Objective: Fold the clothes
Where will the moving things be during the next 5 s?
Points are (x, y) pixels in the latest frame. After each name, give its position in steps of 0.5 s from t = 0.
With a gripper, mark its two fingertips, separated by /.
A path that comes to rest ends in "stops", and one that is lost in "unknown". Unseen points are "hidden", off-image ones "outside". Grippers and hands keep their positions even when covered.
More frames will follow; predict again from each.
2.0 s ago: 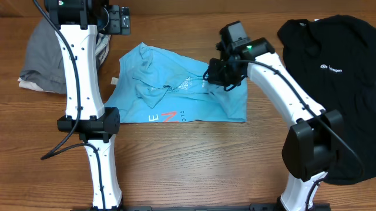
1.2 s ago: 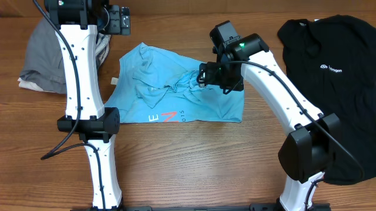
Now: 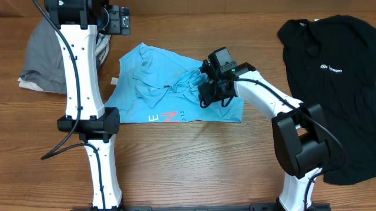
robot's left gripper: (92, 27)/(125, 26) (92, 27)/(125, 26) (92, 27)/(125, 26) (92, 27)/(125, 26) (92, 27)/(125, 26) (92, 27)/(125, 26) (92, 27)/(125, 26) (92, 27)/(125, 26) (92, 27)/(125, 26) (92, 27)/(125, 26) (100, 28)/(132, 27)
robot's right gripper: (200, 98)/(214, 94) (208, 92)/(222, 88) (211, 95)/(211, 95) (206, 100)/(206, 100) (171, 126)/(184, 119) (192, 72)/(206, 71) (189, 74)/(203, 73) (190, 74)/(198, 73) (192, 67)/(192, 67) (185, 53)/(192, 52) (189, 62)/(215, 62)

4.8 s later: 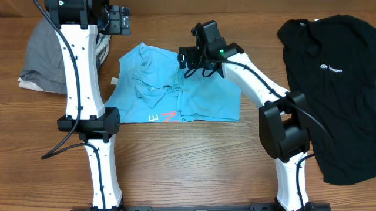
light blue printed T-shirt: (171, 89) (171, 89) (171, 89) (172, 89) (174, 89) (177, 89) (179, 90) (175, 89) (164, 89) (168, 90) (184, 92)
robot's left gripper: (93, 27)/(126, 26) (108, 54)/(136, 51) (111, 73)/(135, 73) (118, 81)/(140, 82) (131, 82)/(147, 83) (140, 83)/(153, 83) (145, 79)/(145, 79) (134, 81)/(134, 81) (119, 71)/(119, 71) (148, 73)/(148, 73) (185, 69)/(185, 69)
robot's right gripper: (180, 59)/(204, 58) (213, 53)/(241, 56) (216, 58)/(244, 61) (216, 58)/(245, 61) (216, 57)/(245, 60) (216, 57)/(245, 60) (217, 58)/(243, 61) (225, 69)/(225, 70) (219, 82)/(219, 82) (234, 72)/(235, 72) (252, 67)/(252, 67)

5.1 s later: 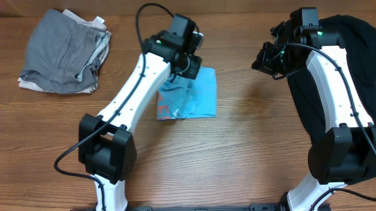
light blue printed T-shirt: (187, 93) (191, 90) (191, 90) (191, 90) (191, 90) (192, 90) (192, 90) (194, 90) (196, 92) stops
robot's left gripper: (191, 69)/(191, 69) (215, 76)/(216, 76) (204, 66)/(230, 75) (134, 27)/(165, 25) (126, 31)/(157, 27) (125, 32)/(156, 29) stops
robot's right gripper: (252, 67)/(252, 67) (253, 67)/(253, 67) (261, 64)/(265, 66) (219, 66)/(232, 68) (185, 83)/(194, 81) (183, 83)/(185, 83) (199, 95)/(200, 95) (231, 99)/(232, 99) (235, 113)/(242, 114) (217, 91)/(228, 91) (202, 79)/(214, 75)

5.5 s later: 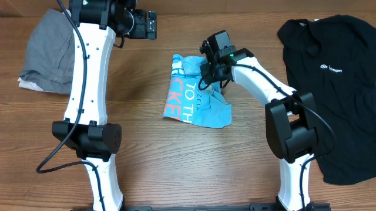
light blue printed T-shirt: (196, 94) (204, 85) (207, 82) (208, 82) (209, 83) (211, 83) (212, 83) (207, 83) (190, 83) (173, 82) (172, 82)
robot's left gripper: (123, 31)/(155, 30) (123, 31)/(155, 30) (123, 31)/(155, 30) (125, 37)/(156, 36) (127, 42)/(157, 41) (128, 43)/(157, 42) (168, 68)/(189, 75) (190, 90)/(190, 90) (168, 84)/(169, 84) (127, 64)/(146, 67) (187, 69)/(203, 83)
robot's right gripper: (207, 75)/(208, 74) (222, 55)/(227, 54) (227, 50)/(245, 50) (224, 68)/(237, 69) (232, 80)/(233, 80) (236, 84)/(261, 88) (239, 64)/(264, 71) (241, 65)/(263, 72) (241, 66)/(263, 72) (239, 66)/(265, 73) (243, 66)/(268, 73)

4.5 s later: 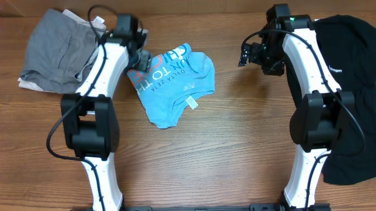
light blue printed T-shirt: (172, 82) (172, 82) (172, 82) (170, 81) (168, 79) (163, 69) (130, 44) (50, 34) (46, 33) (55, 46) (56, 45)
robot's left gripper: (129, 61)/(148, 65) (188, 70)/(204, 85) (183, 86)/(197, 100) (174, 83)/(190, 96) (178, 85)/(178, 86) (157, 57)/(157, 57) (110, 16)/(110, 16) (18, 16)/(18, 16) (28, 20)/(28, 20) (67, 39)/(71, 41) (84, 45)/(105, 53)
robot's right gripper: (239, 65)/(265, 73) (244, 66)/(269, 73) (249, 66)/(274, 74) (249, 65)/(274, 73) (248, 64)/(274, 72) (248, 66)/(273, 74) (247, 67)/(272, 75) (246, 68)/(271, 77) stops

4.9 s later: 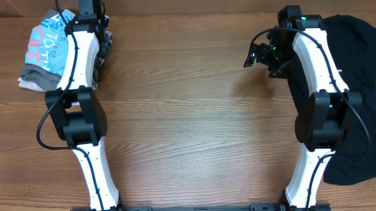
light blue printed T-shirt: (56, 45) (56, 45) (57, 45) (58, 45) (59, 45) (59, 45) (59, 45) (59, 45) (57, 46) (53, 50) (51, 52)
robot's left gripper: (79, 43)/(101, 51) (58, 37)/(83, 38) (4, 76)/(18, 61) (22, 66)/(37, 55) (37, 65)/(40, 63) (24, 57)/(31, 52) (23, 64)/(32, 58) (31, 67)/(34, 64) (31, 67)/(32, 67) (16, 76)/(17, 75) (5, 85)/(9, 82)

